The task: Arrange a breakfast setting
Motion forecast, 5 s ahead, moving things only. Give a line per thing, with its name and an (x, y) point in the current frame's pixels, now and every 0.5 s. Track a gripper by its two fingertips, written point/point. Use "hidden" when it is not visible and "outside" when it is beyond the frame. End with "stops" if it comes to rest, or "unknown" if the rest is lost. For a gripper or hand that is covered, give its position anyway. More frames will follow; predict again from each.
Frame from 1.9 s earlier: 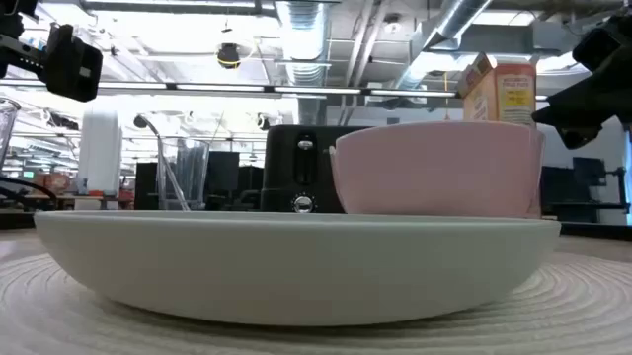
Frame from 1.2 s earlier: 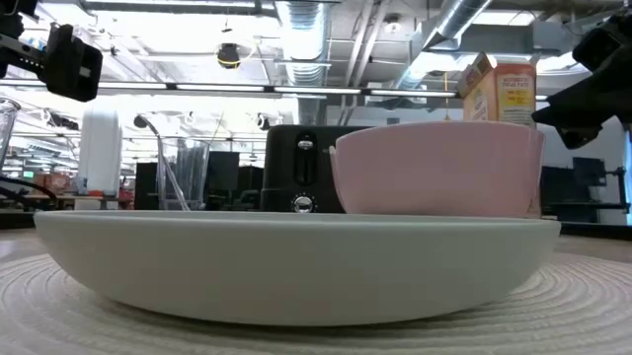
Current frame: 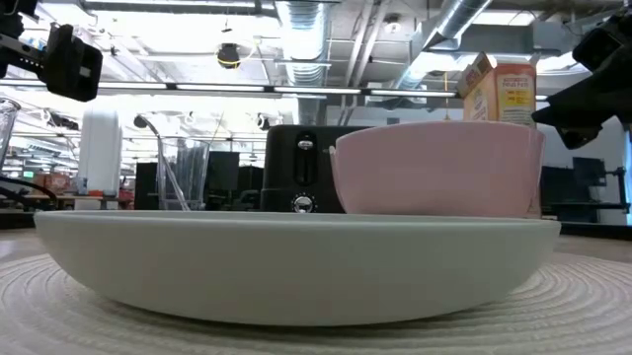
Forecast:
robot's left gripper: (63, 30)/outside (97, 44)/outside (136, 20)/outside outside outside outside (291, 31)/(311, 18) (307, 82)/(330, 72) (312, 117)/(336, 106) (308, 133)/(333, 124) (305, 141)/(331, 128)

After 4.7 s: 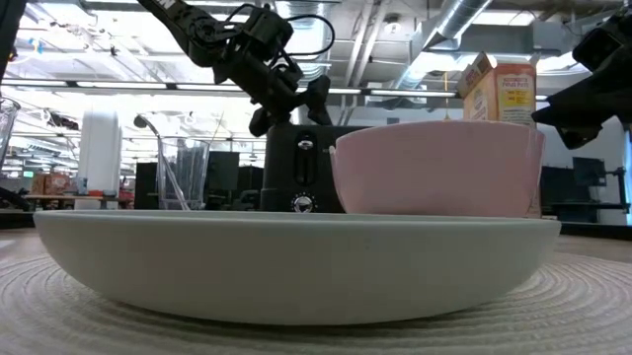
sliced bagel half: hidden hidden hidden hidden hidden hidden (322, 144) (325, 114) (315, 81) (284, 42) (247, 19)
robot's left gripper: (305, 138)/(331, 128) (304, 142)/(330, 129) (307, 140)/(332, 129) (314, 145)/(337, 137) (317, 145)/(329, 141) (321, 142)/(326, 141) (324, 126)/(328, 124) (326, 96)/(330, 95) (324, 58)/(327, 55) (288, 29)/(290, 25) outside

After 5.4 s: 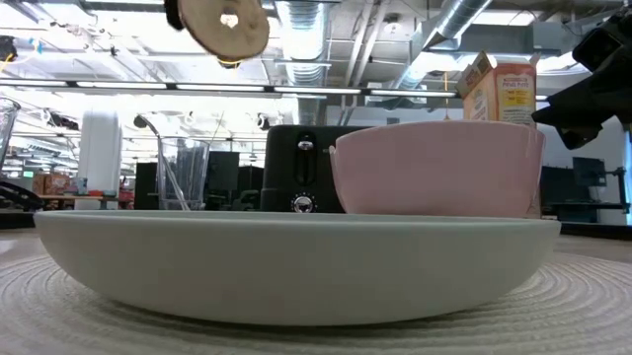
sliced bagel half: (224, 19) (222, 53) (208, 71) (202, 93) (203, 109) (213, 153) (206, 182) (216, 212) (238, 223) (243, 226) (243, 226)
robot's left gripper: (232, 11)/(232, 4) (237, 48)/(237, 39) (229, 65)/(228, 53) (237, 82)/(236, 67) (242, 112)/(242, 89) (249, 138)/(251, 115) (248, 154)/(253, 115) (258, 159)/(267, 110) (248, 120)/(255, 67) (144, 89)/(150, 43) (43, 62)/(50, 14)

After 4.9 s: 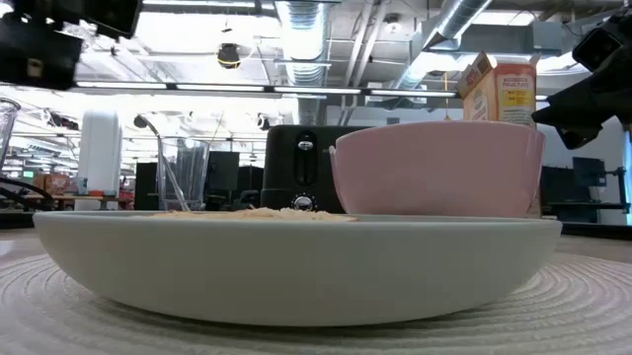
robot's left gripper: (63, 65)/(69, 17) outside outside outside outside outside outside outside outside outside outside

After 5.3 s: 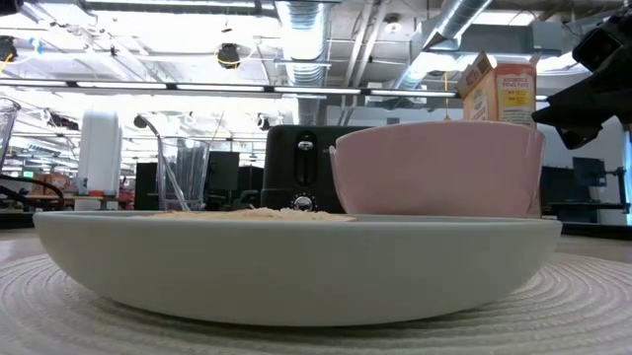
red apple: hidden hidden hidden (156, 0) (206, 2) (245, 9) (285, 15) (332, 13) (345, 29) (352, 67) (374, 104)
robot's left gripper: outside outside outside (145, 9)/outside (197, 30)/outside (241, 32)/outside (280, 45)/outside (321, 49)/outside (330, 45)/outside (341, 93)/(346, 4) (359, 126)/(366, 45)

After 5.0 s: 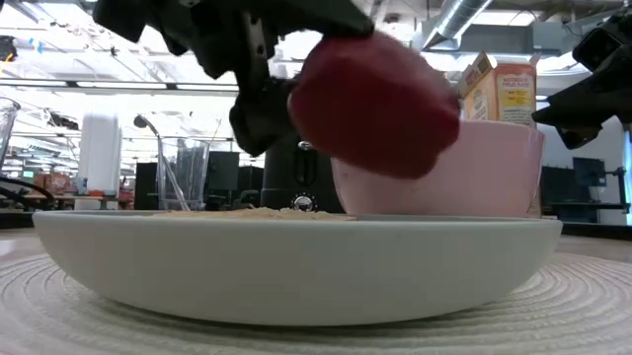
red apple: (374, 104) (370, 127) (404, 157) (428, 172) stops
robot's left gripper: (359, 126)/(366, 45) (358, 142)/(366, 70) (354, 156)/(363, 80) (347, 160)/(357, 77) (321, 14)/outside outside (180, 34)/outside (170, 69)/(129, 30) (166, 88)/(125, 56) (163, 104)/(124, 72) (145, 127)/(103, 101)

